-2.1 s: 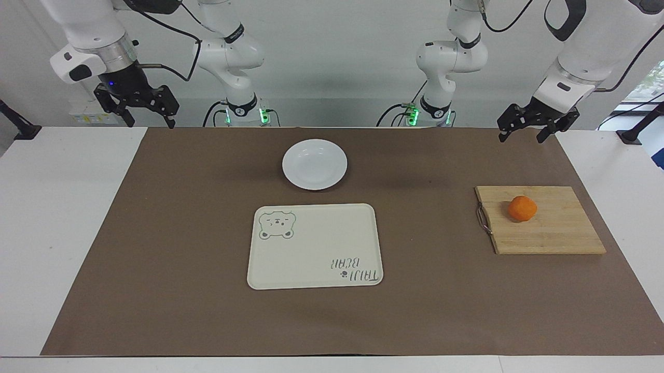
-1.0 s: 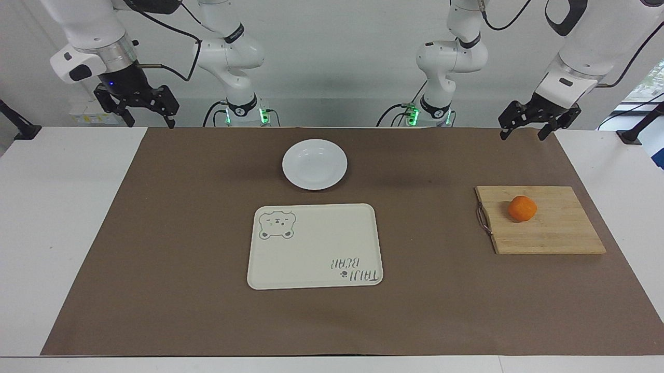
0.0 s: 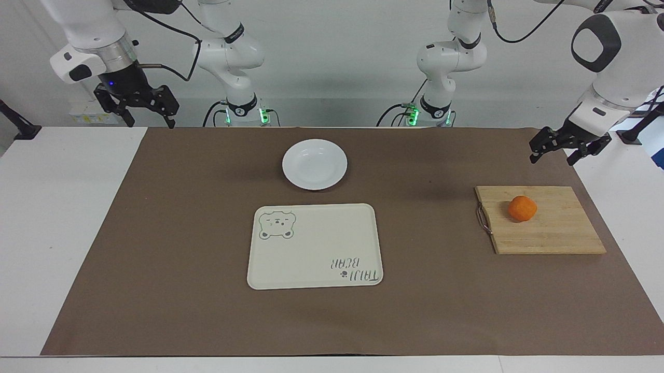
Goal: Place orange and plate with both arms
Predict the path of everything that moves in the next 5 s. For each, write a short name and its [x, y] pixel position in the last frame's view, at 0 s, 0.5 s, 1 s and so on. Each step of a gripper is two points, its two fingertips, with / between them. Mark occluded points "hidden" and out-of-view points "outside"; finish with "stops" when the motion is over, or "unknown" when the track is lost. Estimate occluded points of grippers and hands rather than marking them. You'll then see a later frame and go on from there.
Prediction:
orange: [523, 208] [523, 208] [523, 208] [523, 208] [523, 208] [525, 207] [531, 197] [528, 169] [482, 160] [410, 140] [354, 137]
robot's left gripper: [535, 160]/[570, 162] [539, 184]/[571, 185] [527, 205]/[557, 207] [515, 212]/[544, 214] [508, 212]/[533, 214] [511, 212]/[535, 214] [516, 201]/[541, 201] [514, 170]/[542, 169] [468, 163]/[497, 164] [397, 143]/[425, 144] [341, 139]/[365, 144]

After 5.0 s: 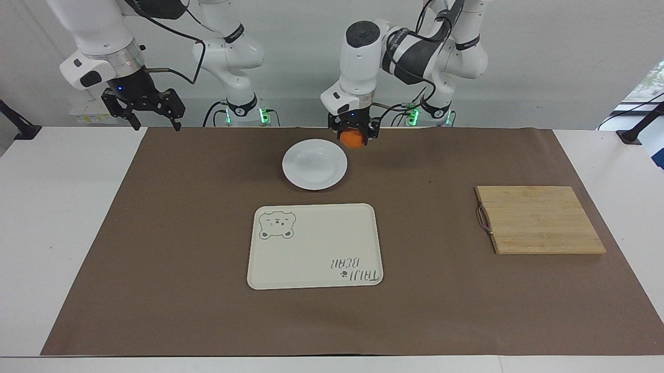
orange: [353, 137] [333, 147] [324, 154] [315, 159] stops
robot's left gripper: [340, 139]/[364, 144] [322, 148]/[344, 155] [311, 155]/[332, 163] [303, 160]/[323, 168] [302, 158]/[325, 167] [326, 152]/[353, 158] [373, 158]/[404, 164] [430, 168]/[463, 169] [464, 168]/[496, 166] [476, 166]/[507, 164] [505, 161]/[540, 161]
robot's right gripper: [139, 127]/[177, 128] [140, 128]/[177, 128] [140, 127]/[177, 128] [140, 127]/[178, 128] [146, 129]/[182, 128] [191, 142]/[220, 136] [240, 170]/[261, 159] [270, 176]/[287, 163] [278, 180]/[292, 167] [290, 176]/[303, 163] [291, 174]/[302, 165]

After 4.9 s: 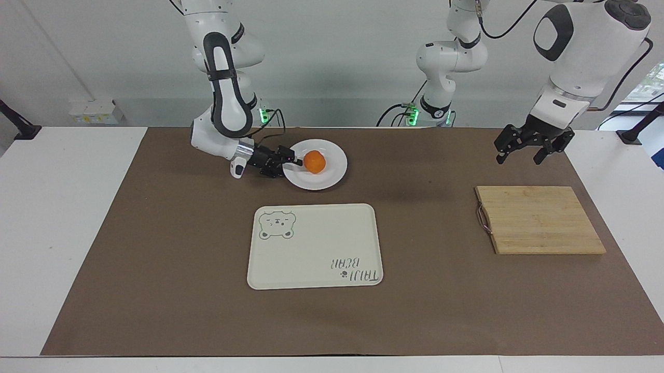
orange: [314, 162] [321, 161] [323, 168] [325, 178] [327, 199] [316, 223] [318, 235] stops
white plate: [314, 164] [318, 164] [320, 168] [323, 177] [326, 195] [315, 218] [317, 229] stops
robot's left gripper: [501, 161]/[536, 161] [512, 149]/[548, 151] [510, 144]/[545, 143] stops
robot's right gripper: [290, 175]/[302, 164] [297, 171]/[298, 169] [298, 175]/[299, 174] [300, 185]/[301, 185] [300, 203]/[301, 202] [287, 225]/[288, 224] [291, 237]/[291, 236] [290, 237]/[291, 237] [287, 239]/[290, 237] [268, 243]/[286, 232] [238, 242]/[263, 232]

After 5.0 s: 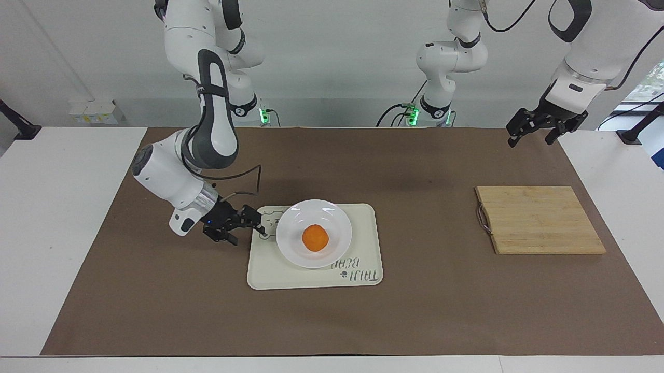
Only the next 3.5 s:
robot's right gripper: [237, 242]/[262, 232] [209, 216]/[238, 215] [167, 189]/[198, 191] [145, 146]/[180, 147] [137, 126]/[174, 128] stops

